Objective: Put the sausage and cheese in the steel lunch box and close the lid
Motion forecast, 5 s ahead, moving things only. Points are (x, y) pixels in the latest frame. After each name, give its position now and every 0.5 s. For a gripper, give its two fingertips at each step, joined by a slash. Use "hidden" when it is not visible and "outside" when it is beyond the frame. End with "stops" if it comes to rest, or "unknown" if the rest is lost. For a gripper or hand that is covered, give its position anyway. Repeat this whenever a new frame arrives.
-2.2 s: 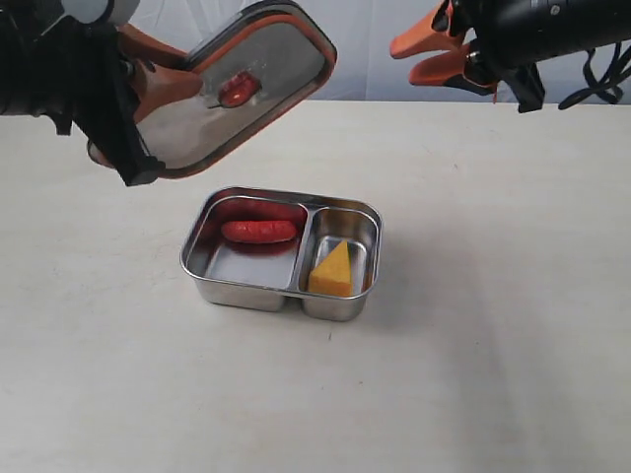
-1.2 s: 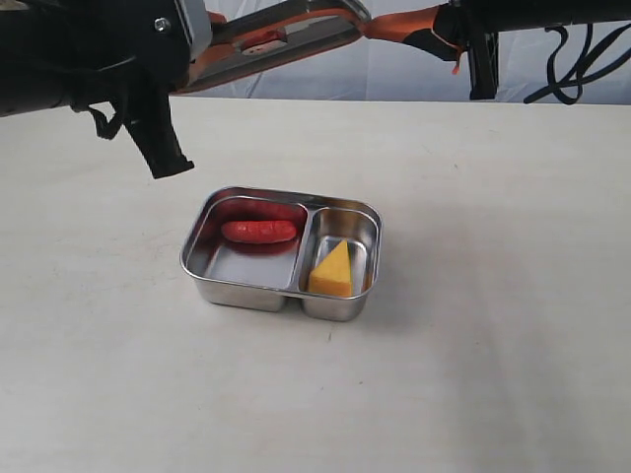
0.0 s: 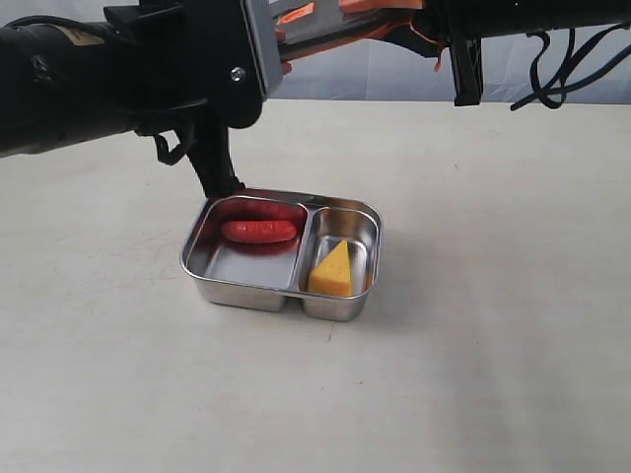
dark transparent lid with orange valve: (319, 28) (327, 47) (342, 135) (345, 193) (345, 208) (337, 215) (326, 220) (320, 229) (314, 237) (309, 239) (308, 242)
robot's left gripper: (279, 39)/(285, 65) (282, 35)/(298, 120) outside/(86, 12) outside/(0, 34) (6, 33)/(7, 34) stops
robot's right gripper: (341, 4)/(346, 23) (363, 15)/(370, 31) (388, 132)/(396, 143) (388, 193)/(395, 202) (390, 200)/(397, 208) (378, 228)/(384, 237) (372, 228)/(378, 239) (371, 230)/(376, 241) (368, 256)/(376, 270) (366, 265)/(376, 282) (364, 269)/(376, 284)

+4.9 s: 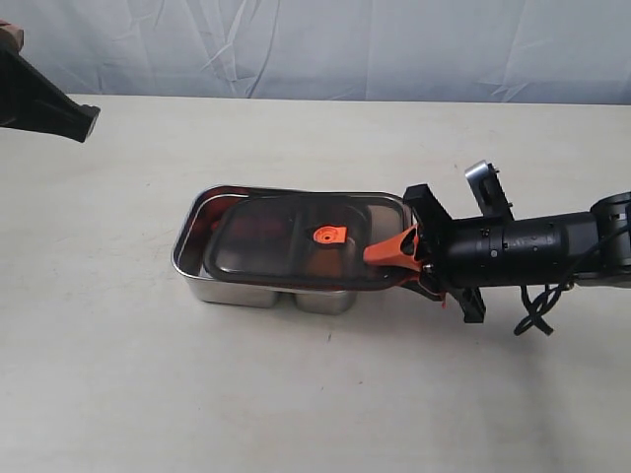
dark transparent lid with orange valve: (309, 241) (305, 244) (296, 235) (289, 229) (287, 228) (288, 232) (290, 238) (292, 244) (293, 247) (297, 253) (298, 254)
steel lunch box: (272, 249) (266, 252) (260, 252) stops
robot's right gripper: (365, 268)/(376, 284) (363, 271)/(375, 285) (354, 242)/(366, 255) (345, 238)/(354, 249) (343, 237)/(351, 248) (344, 237)/(351, 249) (344, 253)/(358, 271) (345, 265)/(360, 283) (345, 269)/(361, 287) (344, 279)/(370, 303) (340, 263)/(371, 291)

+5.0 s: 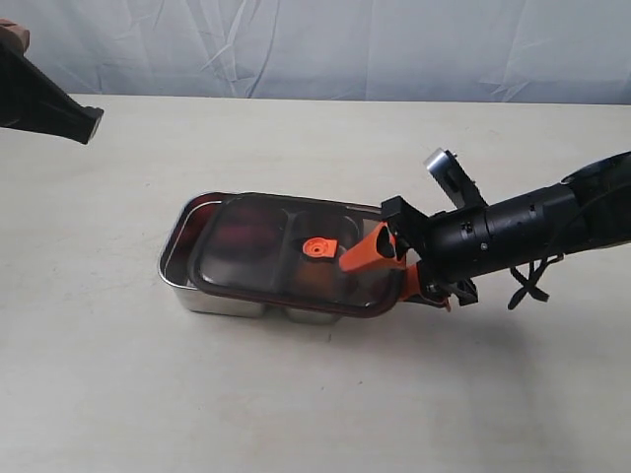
robot's left gripper: (12, 33)/(13, 34) (12, 33)/(13, 34) (24, 33)/(25, 34) (124, 92)/(125, 93) (215, 164)/(216, 165) (156, 146)/(157, 147) (151, 145)/(152, 146) (274, 228)/(274, 228) (296, 315)/(296, 315) (293, 322)/(294, 323) (291, 315)/(292, 316)
robot's right gripper: (340, 263)/(371, 291) (346, 271)/(379, 298) (341, 244)/(373, 277) (342, 248)/(374, 280) (342, 249)/(374, 280) (345, 251)/(378, 280) (345, 234)/(377, 265) stops

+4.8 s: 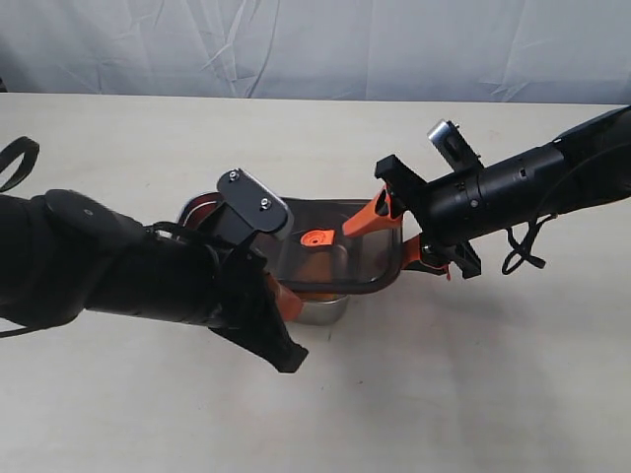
dark transparent lid with orange valve: (297, 245) (295, 246) (294, 247) (294, 247) (293, 247) (291, 244) (289, 236) (287, 243) (283, 240) (271, 238) (264, 243)
robot's left gripper: (295, 308)/(295, 308) (290, 316)/(290, 317) (290, 316)/(290, 317) (290, 316)/(290, 317) (290, 316)/(290, 317) (283, 310)/(298, 325) (285, 295)/(308, 319) (260, 317)/(282, 345) (216, 282)/(239, 308) (123, 206)/(156, 222) (113, 192)/(147, 207)
robot's right gripper: (345, 229)/(376, 261) (348, 248)/(382, 276) (412, 228)/(450, 253) (431, 233)/(432, 233) (401, 249)/(402, 249) (398, 250)/(398, 251) (387, 265)/(387, 266) (385, 270)/(385, 270) (385, 250)/(385, 250) (373, 252)/(374, 252) (363, 263)/(363, 263)

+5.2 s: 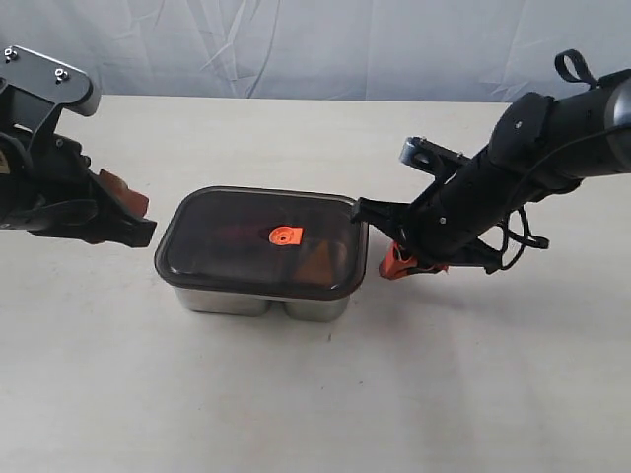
robot's left gripper: (113, 195)/(147, 210) (149, 221)/(150, 221) (172, 226)/(173, 227) (193, 252)/(194, 252) (195, 260)/(195, 261) (196, 260)/(196, 260) (201, 251)/(201, 251) (210, 240)/(210, 241) (210, 241)/(211, 241) (210, 242)/(211, 242) (201, 190)/(202, 190)
robot's right gripper: (385, 270)/(385, 270) (383, 193)/(383, 193) (346, 213)/(346, 213) (345, 203)/(346, 203) (342, 216)/(343, 216) (341, 216)/(342, 216) (344, 195)/(344, 195) (357, 255)/(358, 255) (349, 259)/(350, 259) (348, 268)/(348, 268) (347, 243)/(347, 243)

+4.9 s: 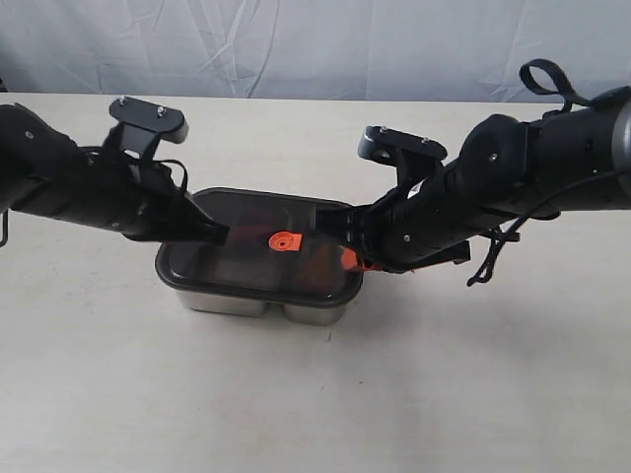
robot's left gripper: (206, 217)/(206, 217) (115, 152)/(116, 152) (83, 201)/(83, 201) (81, 199)/(82, 199) (80, 200)/(81, 200) (80, 200)/(81, 200) (79, 201)/(79, 202) (4, 256)/(5, 256) outside outside outside
robot's right gripper: (347, 260)/(347, 260) (432, 194)/(432, 194) (583, 227)/(583, 227) outside outside outside stops

